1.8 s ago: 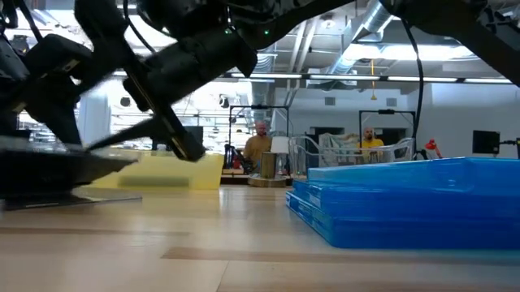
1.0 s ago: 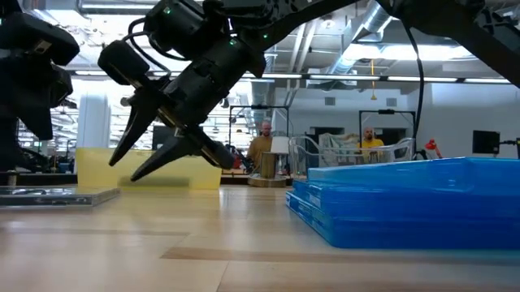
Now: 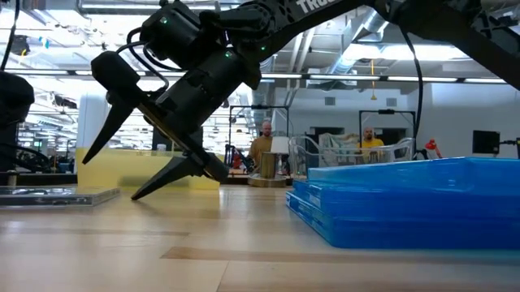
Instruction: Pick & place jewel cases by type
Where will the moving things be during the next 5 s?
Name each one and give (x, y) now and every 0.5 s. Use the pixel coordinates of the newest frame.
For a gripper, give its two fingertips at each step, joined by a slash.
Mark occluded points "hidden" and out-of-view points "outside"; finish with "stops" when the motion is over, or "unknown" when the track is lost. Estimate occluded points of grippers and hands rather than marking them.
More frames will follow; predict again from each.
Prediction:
robot's left gripper: outside outside outside outside/(11, 189) outside/(1, 194) outside outside outside outside outside outside
robot's right gripper: (88, 171)/(134, 205) (86, 173)/(132, 206) (84, 171)/(129, 204) (69, 165)/(115, 203) (62, 159)/(109, 201) (71, 160)/(116, 200) (75, 163)/(120, 201) (78, 165)/(123, 202) (83, 167)/(127, 202) (81, 175)/(128, 209) (79, 173)/(120, 205)

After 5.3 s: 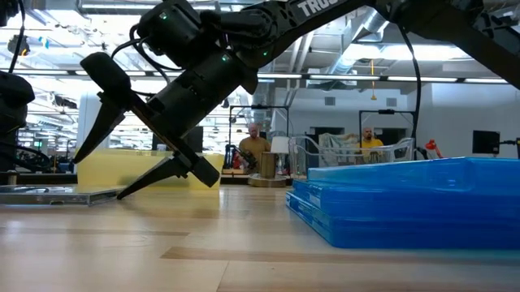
clear CD jewel case with black tray: (45, 195) (54, 185) (112, 154) (210, 191) stops
translucent blue disc case: (418, 175) (418, 175) (424, 175) (448, 175) (448, 175) (448, 175) (448, 175) (448, 175) (455, 175) stops
translucent blue disc case: (411, 200) (411, 200) (416, 200) (435, 200) (435, 200) (435, 200) (435, 200) (435, 200) (443, 200) stops
translucent blue disc case: (408, 224) (408, 224) (410, 224) (419, 222) (419, 222) (419, 222) (419, 222) (419, 222) (426, 225) stops
robot's left gripper: outside outside outside outside outside (24, 176)/(24, 176) (34, 169)/(34, 169) (33, 169)/(33, 169) (36, 168)/(36, 168) (45, 164)/(45, 164) (44, 165)/(44, 165)
robot's right gripper: (71, 166)/(110, 200) (66, 152)/(105, 189) (3, 13)/(29, 69) (16, 36)/(45, 89) (13, 33)/(44, 90) (145, 99)/(179, 130) (242, 143)/(250, 146) (280, 189)/(277, 183) (289, 200)/(288, 197) (231, 116)/(231, 116) (238, 126)/(241, 131)

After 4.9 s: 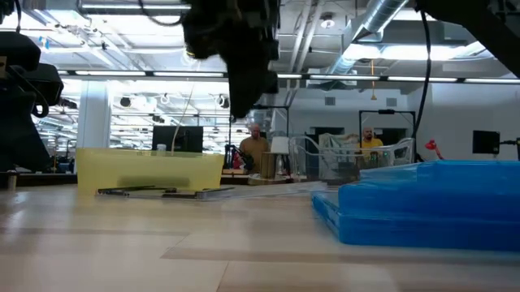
clear CD jewel case with black tray: (212, 191) (213, 191) (215, 192) (210, 188) (216, 144) (218, 61) (210, 20) hidden hidden hidden hidden
translucent blue disc case: (453, 175) (454, 175) (460, 174) (465, 176) stops
translucent blue disc case: (441, 200) (442, 200) (447, 199) (457, 201) stops
translucent blue disc case: (425, 224) (426, 224) (430, 225) (437, 228) stops
robot's left gripper: (44, 165)/(44, 165) (49, 166)/(49, 166) (58, 164)/(58, 164) (62, 164)/(62, 164) (66, 162)/(66, 162) (60, 165)/(60, 165) (94, 114)/(94, 114) (111, 69)/(111, 69) (166, 25)/(166, 25) outside outside
robot's right gripper: (238, 115)/(240, 117) (249, 165)/(256, 170) (266, 212)/(268, 204) (258, 205)/(259, 204) (246, 131)/(246, 131) (247, 12)/(247, 12) outside outside outside outside outside

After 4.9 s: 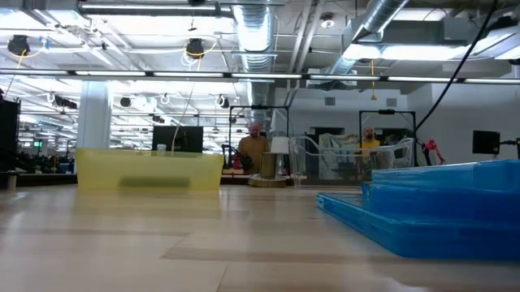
clear CD jewel case with black tray: hidden hidden hidden hidden (227, 11) (221, 55) (209, 43) (196, 13) hidden hidden hidden
robot's left gripper: outside outside outside outside (257, 9)/(257, 6) (228, 55)/(229, 53) (164, 57)/(165, 56) (174, 2)/outside outside outside outside

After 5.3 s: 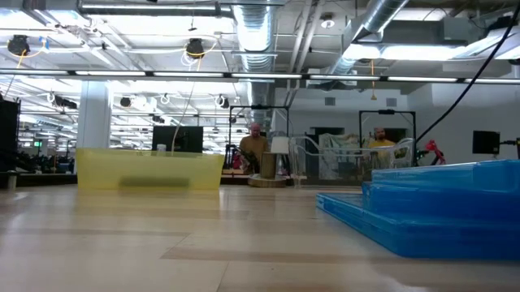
robot's right gripper: outside outside outside outside outside outside outside outside outside outside (229, 6)/(230, 12)

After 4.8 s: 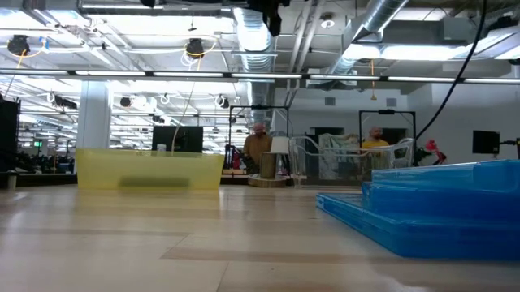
clear CD jewel case with black tray: (191, 1) (184, 11) (172, 56) (165, 85) (158, 113) (150, 142) (149, 173) stops
robot's left gripper: outside (192, 1)/(192, 1) (183, 46)/(183, 46) (160, 92)/(160, 92) (161, 124)/(161, 124) (164, 134)/(165, 138) (174, 145)/(180, 150) (189, 135)/(199, 136) (207, 95)/(221, 88) (209, 85)/(222, 77) (207, 118)/(223, 106)
robot's right gripper: outside (237, 11)/(240, 26) (248, 16)/(253, 37) (264, 7)/(270, 26) (268, 10)/(274, 29) (268, 6)/(273, 26) (274, 13)/(279, 32) (279, 18)/(283, 37) (293, 44)/(296, 61) (299, 41)/(299, 59) (316, 47)/(316, 65)

